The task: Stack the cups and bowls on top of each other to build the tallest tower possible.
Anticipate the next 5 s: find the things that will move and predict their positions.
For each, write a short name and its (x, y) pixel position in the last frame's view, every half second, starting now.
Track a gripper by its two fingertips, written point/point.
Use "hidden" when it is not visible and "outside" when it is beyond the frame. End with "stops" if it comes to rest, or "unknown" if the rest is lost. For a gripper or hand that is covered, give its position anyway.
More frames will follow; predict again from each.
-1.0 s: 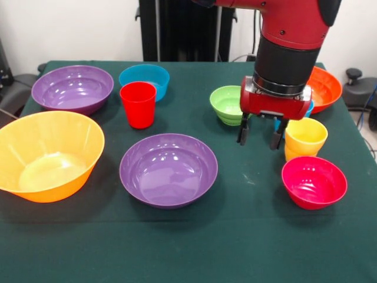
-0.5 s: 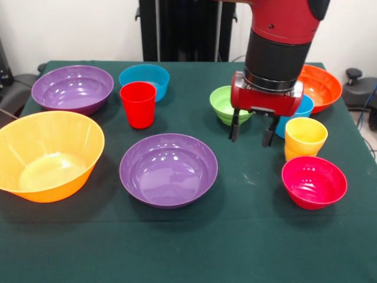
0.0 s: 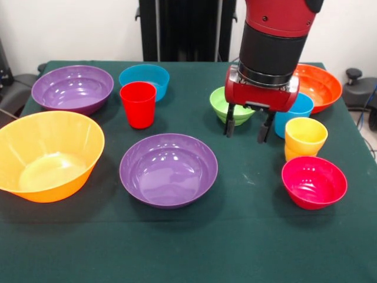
gripper: (259, 142)/(234, 138) (266, 138)/(242, 133) (273, 138)/(248, 134) (272, 138)/(248, 134) (274, 140)/(249, 136) (277, 147)/(254, 143) (280, 147)/(257, 143) (292, 144)/(269, 141) (304, 144)/(280, 141) (297, 145)/(274, 141) (281, 136)/(259, 131)

